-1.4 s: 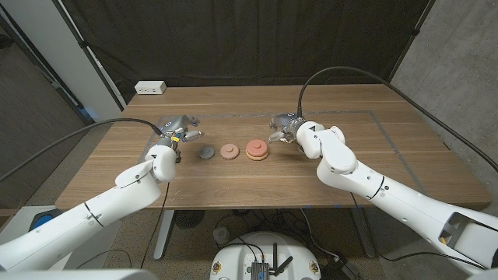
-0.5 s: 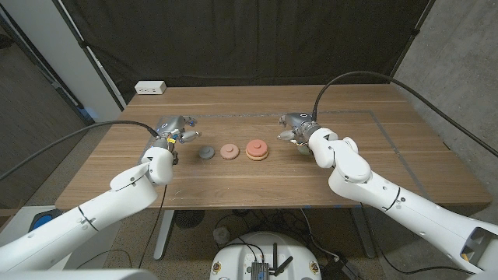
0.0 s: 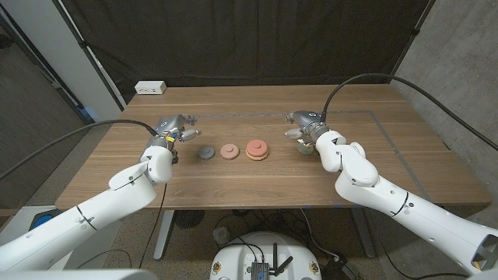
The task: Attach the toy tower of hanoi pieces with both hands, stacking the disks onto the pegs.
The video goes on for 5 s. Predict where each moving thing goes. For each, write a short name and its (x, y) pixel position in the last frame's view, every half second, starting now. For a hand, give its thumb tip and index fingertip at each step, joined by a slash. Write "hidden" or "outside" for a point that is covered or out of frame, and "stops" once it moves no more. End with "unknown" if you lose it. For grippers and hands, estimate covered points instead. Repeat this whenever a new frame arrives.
left robot hand: (200, 132)/(195, 121) (200, 132)/(195, 120) (201, 131)/(195, 119) (201, 131)/(196, 119) (202, 130)/(197, 119) (204, 130)/(199, 118) (206, 132)/(203, 118) (209, 134)/(208, 120) (211, 136)/(211, 123) (216, 140)/(219, 126) (221, 147)/(226, 130)
right robot hand: (285, 135)/(287, 118) (291, 135)/(293, 119) (297, 135)/(298, 119) (302, 135)/(303, 119) (307, 137)/(308, 120) (310, 138)/(311, 122) stops

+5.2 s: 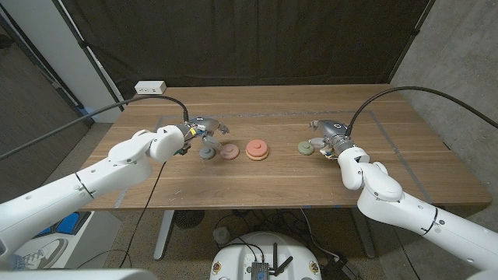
left robot hand: (223, 149)/(229, 131) (224, 152)/(231, 131) (225, 155)/(232, 132) (226, 157)/(233, 134) (228, 159)/(234, 137) (229, 161)/(235, 139) (230, 161)/(235, 140) (231, 162)/(236, 142) (230, 162)/(236, 143) (229, 162)/(236, 144) (226, 161)/(236, 145)

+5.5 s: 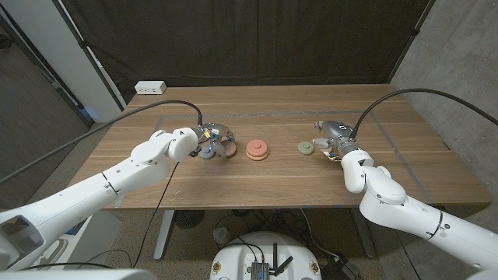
pink disk: (227, 149) (227, 143) (229, 139) (233, 137) (239, 135) (246, 136) (251, 138) (255, 140) (256, 143) stops
left robot hand: (225, 158)/(233, 141) (224, 152)/(233, 135) (226, 148)/(235, 131) (229, 144)/(240, 129) (236, 143)/(247, 128) (243, 145)/(254, 129) (247, 147)/(259, 130) (250, 149)/(263, 133) (252, 151)/(264, 136) stops

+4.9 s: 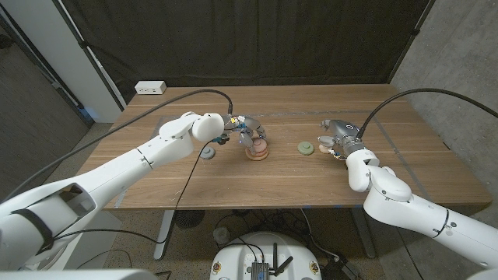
left robot hand: (254, 153)/(265, 138) (254, 153)/(266, 138) (254, 153)/(265, 138) (254, 154)/(265, 139) (252, 154)/(264, 138) (250, 153)/(262, 137) (247, 150)/(257, 134) (243, 150)/(250, 131) (239, 149)/(245, 129) (234, 147)/(239, 128) (228, 145)/(230, 127)

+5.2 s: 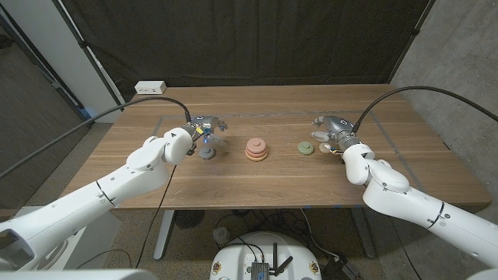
left robot hand: (226, 145)/(226, 127) (220, 145)/(220, 129) (215, 144)/(215, 129) stops
right robot hand: (311, 135)/(313, 122) (311, 134)/(312, 122) (310, 133)/(311, 121) (310, 135)/(311, 122) (306, 137)/(309, 123) (302, 140)/(305, 124) (300, 142)/(305, 127) (300, 144)/(306, 129) (300, 146)/(307, 131) (300, 148)/(308, 133) (300, 150)/(308, 135)

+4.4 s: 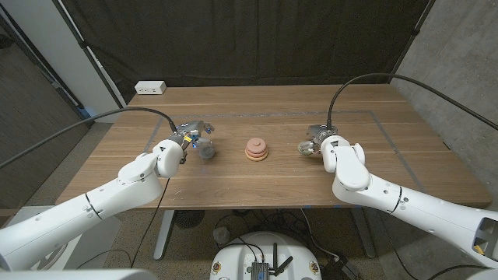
green disk: (306, 148) (306, 148) (306, 148) (306, 148) (306, 148) (306, 148) (306, 148) (306, 149) (303, 144) (302, 140) (301, 138)

